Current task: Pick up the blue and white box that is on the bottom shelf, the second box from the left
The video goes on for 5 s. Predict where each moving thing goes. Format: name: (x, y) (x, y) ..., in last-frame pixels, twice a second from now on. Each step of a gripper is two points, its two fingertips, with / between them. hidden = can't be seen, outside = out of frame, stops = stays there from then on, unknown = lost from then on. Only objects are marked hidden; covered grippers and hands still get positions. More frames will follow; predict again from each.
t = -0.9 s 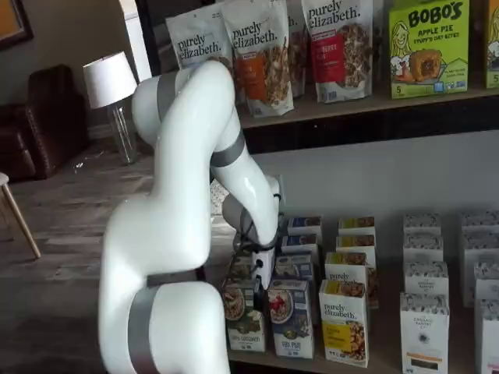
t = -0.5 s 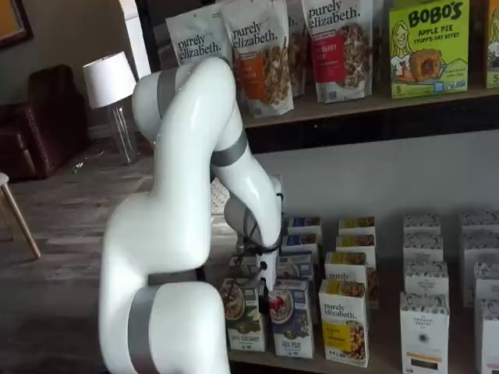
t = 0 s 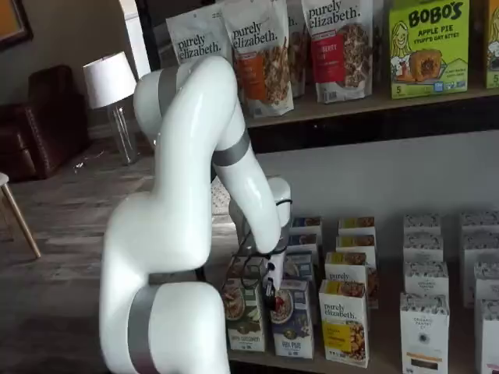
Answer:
gripper: (271, 308)/(277, 280) (274, 303)/(280, 275) (277, 302)/(283, 274) (283, 300)/(288, 273) (287, 299)/(292, 273) (289, 300)/(293, 275) (287, 303)/(292, 278) (284, 304)/(289, 280) (281, 303)/(286, 278) (281, 299)/(286, 274) (285, 297)/(290, 273)

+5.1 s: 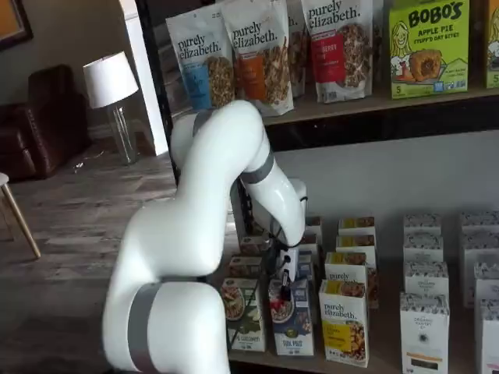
blue and white Flax Plus box: (292, 318) (292, 318) (292, 319) (292, 319) (292, 320) (292, 321) (292, 321) (292, 323) (285, 327) (279, 335) (273, 337)
gripper: (286, 297)/(290, 273) (288, 301)/(293, 277) (288, 305)/(293, 282) (288, 305)/(292, 285) (288, 306)/(292, 288) (289, 306)/(291, 293) (289, 306)/(291, 295) (289, 307)/(291, 297) (282, 311)/(284, 300) (275, 320)/(278, 308) (270, 321)/(273, 310)

